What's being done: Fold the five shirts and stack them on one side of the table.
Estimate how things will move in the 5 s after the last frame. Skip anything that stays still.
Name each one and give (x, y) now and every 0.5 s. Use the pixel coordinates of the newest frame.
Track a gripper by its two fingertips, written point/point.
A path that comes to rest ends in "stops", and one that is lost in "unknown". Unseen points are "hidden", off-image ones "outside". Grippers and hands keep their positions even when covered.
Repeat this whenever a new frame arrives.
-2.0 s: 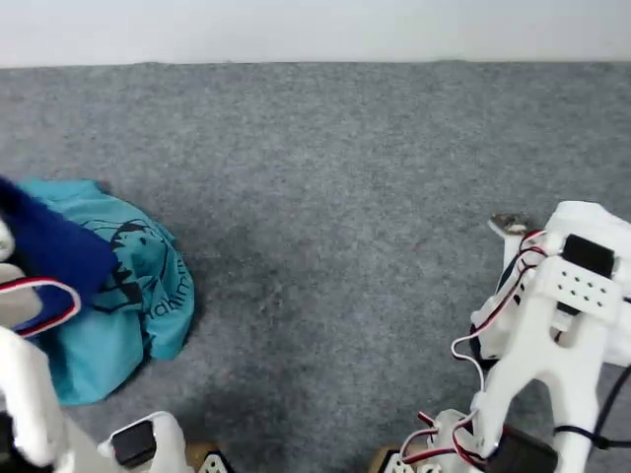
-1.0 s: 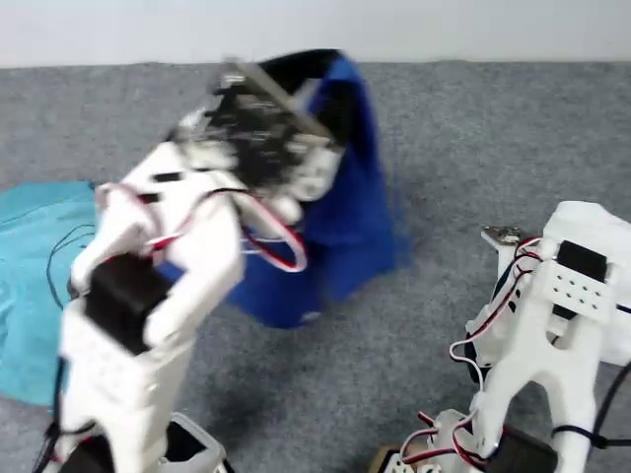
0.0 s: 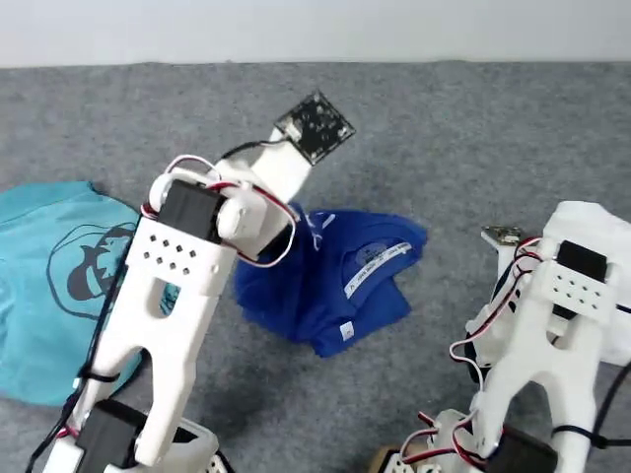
dark blue printed T-shirt: (325, 276) (313, 274) (300, 272) (288, 270) (288, 270) (288, 270) (292, 271) (310, 280) (331, 287) (341, 288) (343, 288)
left gripper: (280, 219)/(289, 225) (202, 253)/(214, 261) (125, 287)/(138, 297) (47, 321)/(63, 333) (35, 321)/(52, 333) (27, 334)/(45, 345) (25, 343)/(43, 353) (38, 338)/(58, 348) (97, 329)/(119, 342) (158, 326)/(188, 346) (193, 323)/(220, 351)
right gripper: (471, 363)/(481, 376) (453, 352)/(467, 357) (434, 341)/(454, 337) (416, 330)/(440, 317) (324, 325)/(348, 307) (272, 326)/(288, 313) (281, 304)/(291, 296) (378, 270)/(388, 266) (429, 264)/(439, 261) (453, 259)/(463, 257) (457, 258)/(467, 256)

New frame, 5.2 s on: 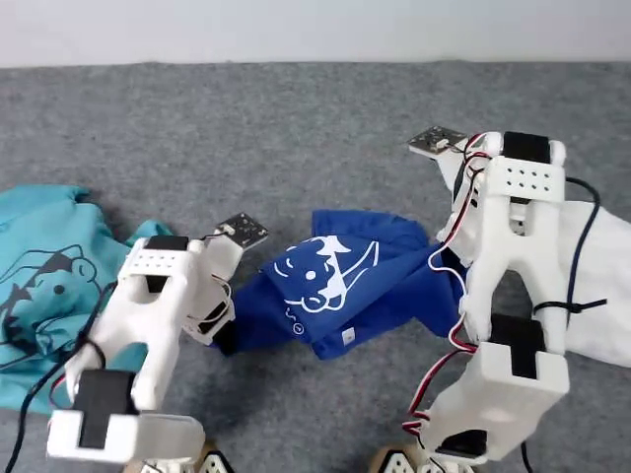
dark blue printed T-shirt: (343, 288) (343, 284) (342, 260) (326, 194) (321, 161) (339, 179) (360, 212) (352, 257) (345, 291) (344, 260) (344, 249)
left gripper: (204, 321)/(229, 353) (212, 312)/(220, 320) (196, 244)/(204, 251) (151, 149)/(159, 156) (93, 106)/(103, 114) (67, 121)/(77, 130) (71, 177)/(79, 187) (122, 192)/(131, 201) (167, 200)/(177, 208) (179, 166)/(188, 174) (187, 162)/(196, 169)
right gripper: (457, 258)/(467, 256) (461, 254)/(471, 252) (481, 217)/(491, 216) (513, 125)/(523, 123) (564, 65)/(575, 63) (611, 37)/(623, 35) outside outside (518, 209)/(529, 207) (486, 165)/(497, 163) (468, 155)/(478, 153)

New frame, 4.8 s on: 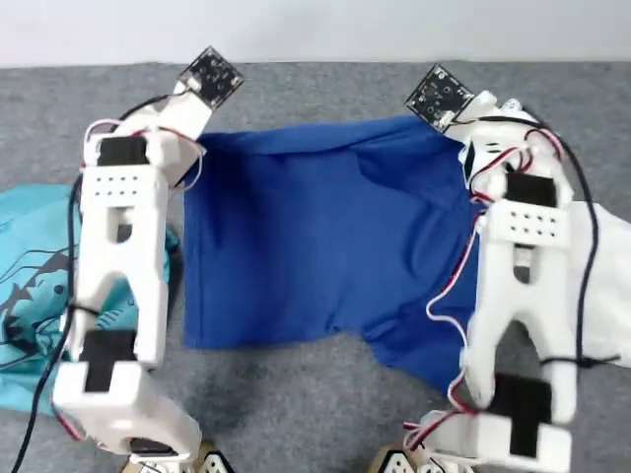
dark blue printed T-shirt: (343, 241) (345, 261) (346, 280) (347, 290) (346, 293) (345, 294) (343, 293) (340, 293) stops
left gripper: (185, 146)/(194, 153) (189, 186)/(198, 193) (192, 227)/(201, 234) (192, 262)/(201, 269) (198, 281)/(207, 288) (191, 268)/(205, 277) (169, 242)/(190, 256) (147, 240)/(171, 257) (168, 269)/(187, 283) (177, 279)/(192, 290) (169, 258)/(185, 268)
right gripper: (467, 138)/(477, 136) (470, 180)/(480, 178) (472, 223)/(482, 221) (478, 254)/(488, 253) (473, 272)/(484, 272) (470, 276)/(487, 274) (467, 271)/(490, 267) (461, 267)/(484, 263) (448, 261)/(471, 258) (440, 259)/(464, 255) (432, 259)/(453, 255)

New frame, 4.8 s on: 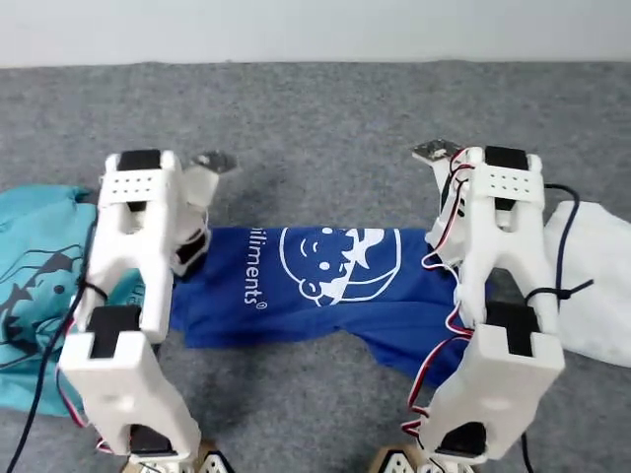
left gripper: (173, 268)/(185, 277) (164, 242)/(183, 254) (178, 265)/(197, 277) (192, 287)/(210, 300) (244, 291)/(260, 308) (324, 294)/(338, 315) (406, 328)/(412, 356) (434, 329)/(436, 359) (442, 330)/(444, 354) (456, 361)/(457, 374) (449, 350)/(452, 360)
right gripper: (441, 260)/(464, 256) (419, 256)/(436, 253) (420, 249)/(438, 246) (421, 241)/(441, 238) (479, 278)/(499, 278) (554, 330)/(576, 335) outside outside outside outside outside

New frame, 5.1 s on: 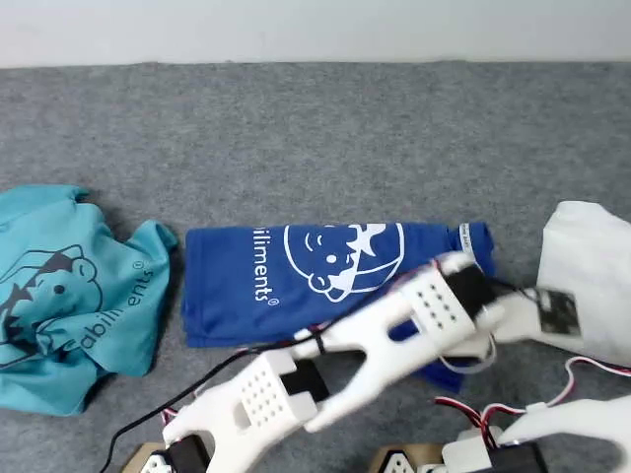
left gripper: (447, 345)/(450, 355) (410, 296)/(415, 305) (393, 266)/(400, 275) (398, 258)/(406, 273) (385, 269)/(393, 281) (376, 264)/(383, 273) (395, 290)/(401, 304) (373, 270)/(380, 282) (370, 250)/(379, 264) (356, 264)/(365, 276) (349, 263)/(359, 277)

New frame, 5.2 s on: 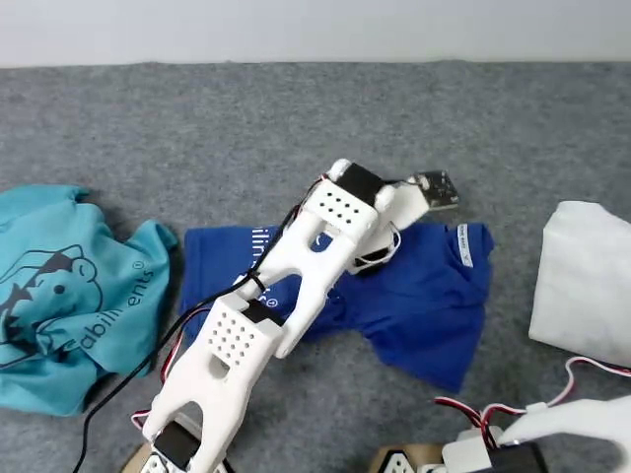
dark blue printed T-shirt: (341, 290) (341, 290) (341, 290) (337, 286) (333, 281) (330, 278) stops
left gripper: (355, 256)/(367, 274) (387, 309)/(393, 333) (419, 362)/(419, 392) (418, 335)/(420, 357) (417, 308)/(421, 322) (407, 285)/(412, 293) (383, 268)/(389, 276) (368, 251)/(379, 263) (375, 253)/(388, 271) (368, 294)/(379, 312) (348, 305)/(357, 315)

